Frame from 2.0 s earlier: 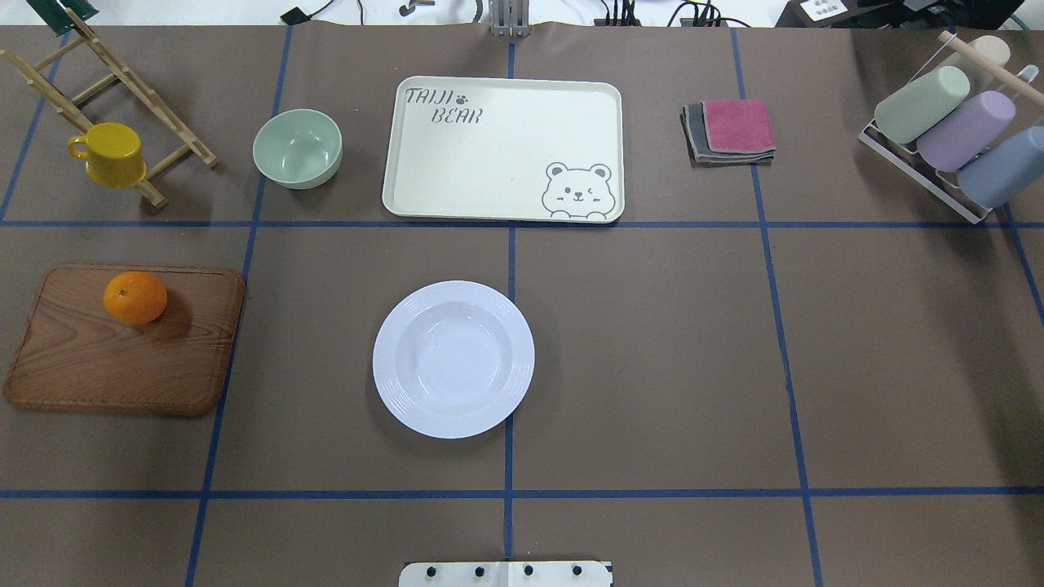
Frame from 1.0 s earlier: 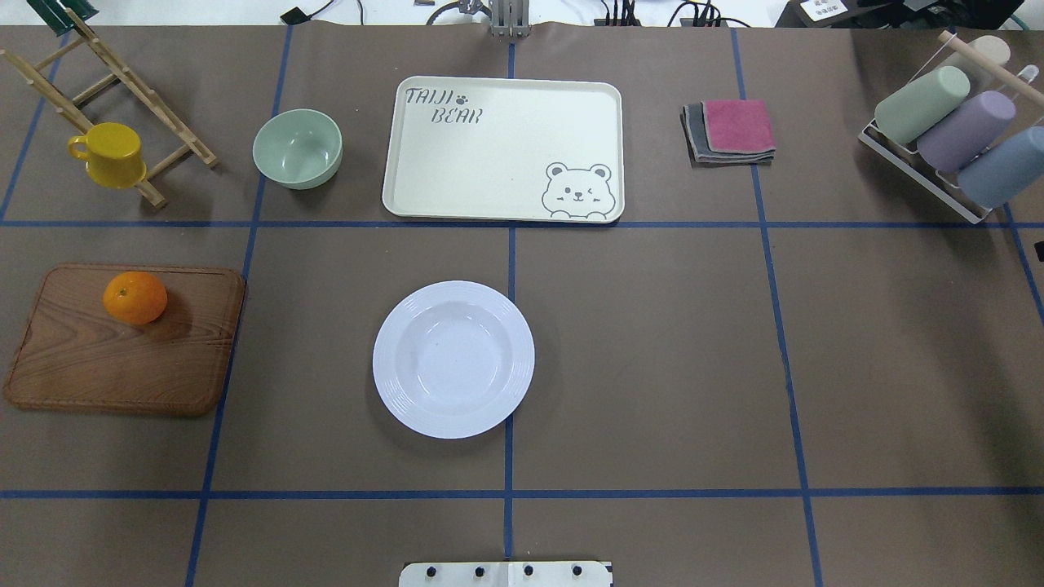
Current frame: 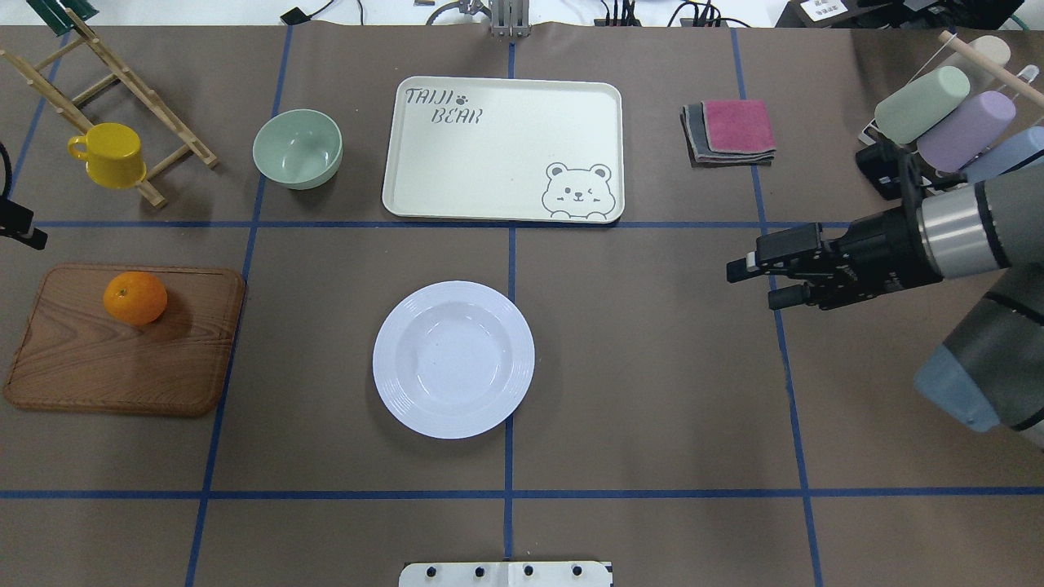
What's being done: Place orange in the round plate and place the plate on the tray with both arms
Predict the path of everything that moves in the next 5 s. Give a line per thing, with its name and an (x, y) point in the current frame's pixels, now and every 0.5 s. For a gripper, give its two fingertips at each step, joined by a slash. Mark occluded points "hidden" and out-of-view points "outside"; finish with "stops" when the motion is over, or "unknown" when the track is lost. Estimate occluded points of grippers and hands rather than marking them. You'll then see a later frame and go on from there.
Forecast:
orange: (135, 297) (135, 297) (135, 297) (135, 297) (135, 297) (144, 297) (199, 271) (277, 240) (361, 275) (405, 327) (420, 353)
robot's left gripper: outside/(41, 243) (53, 262)/(117, 256) (86, 278)/(149, 272) (89, 283)/(149, 278) (98, 292)/(157, 286) (115, 301)/(168, 294) (167, 272)/(215, 263) (255, 247)/(305, 234) (336, 279)/(386, 265) (379, 331)/(431, 320) (391, 356)/(445, 347)
robot's right gripper: (723, 275)/(763, 302) (607, 317)/(646, 348) (545, 347)/(585, 376) (513, 358)/(554, 386) (512, 359)/(553, 387) (512, 358)/(553, 385) (521, 342)/(559, 367) (504, 312)/(541, 334) (506, 310)/(543, 332) (506, 328)/(544, 349) (499, 351)/(537, 371)

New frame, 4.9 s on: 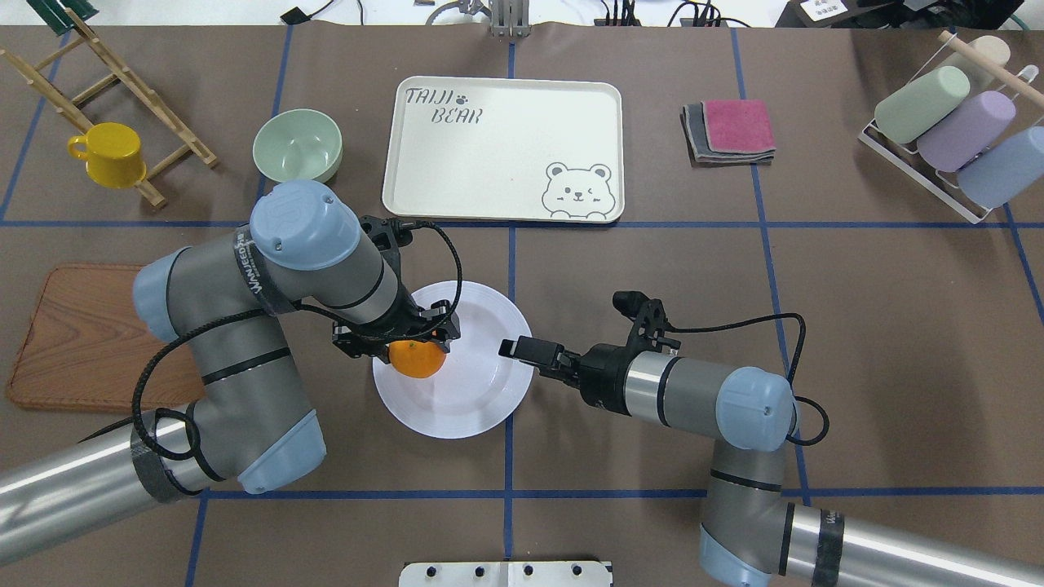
orange: (418, 352) (429, 358) (424, 357) (416, 352) (404, 300) (412, 173) (456, 131) (472, 132) (484, 136) stops
white round plate: (454, 359) (454, 359) (446, 357) (438, 350) (426, 301) (436, 181) (473, 141) (487, 143) (498, 149) stops
robot's left gripper: (390, 354)/(443, 345) (388, 353)/(449, 343) (371, 322)/(434, 311) (310, 266)/(374, 254) (210, 211)/(276, 208) (107, 166)/(170, 182) (77, 148)/(138, 169) (75, 146)/(136, 167) (72, 145)/(133, 166) (18, 140)/(79, 166) outside
robot's right gripper: (500, 347)/(538, 367) (487, 357)/(526, 376) (483, 358)/(515, 374) (490, 360)/(492, 361) (468, 314)/(470, 315) (485, 202)/(486, 204) (506, 161)/(506, 163) (520, 163)/(523, 168) (523, 173)/(557, 199) (599, 205)/(662, 222) (745, 152)/(824, 144)

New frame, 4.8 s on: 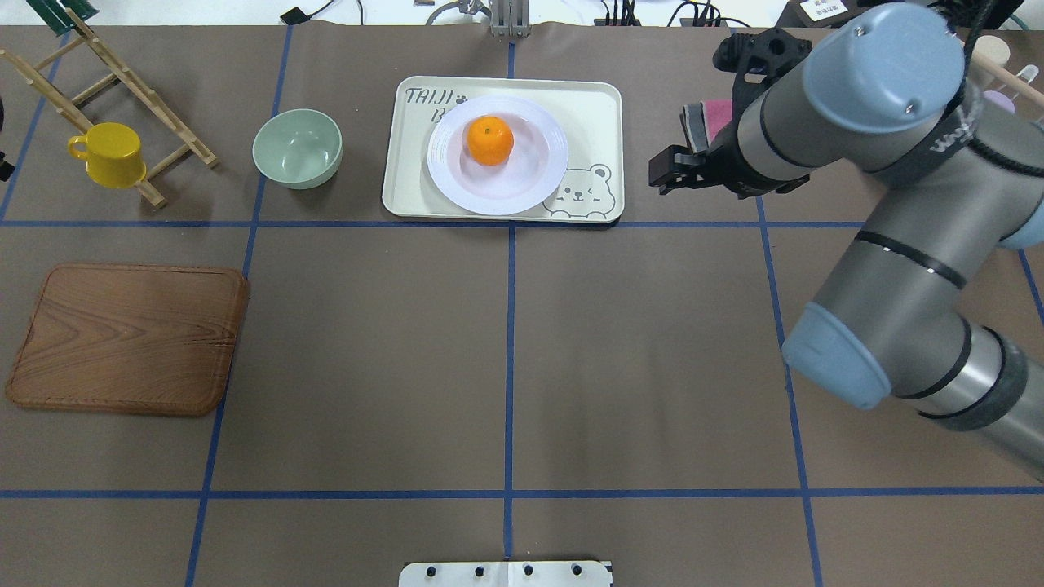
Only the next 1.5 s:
robot's left gripper: outside/(4, 174) outside outside outside
robot's right gripper: (665, 187)/(737, 191) (861, 123)/(944, 111) outside outside

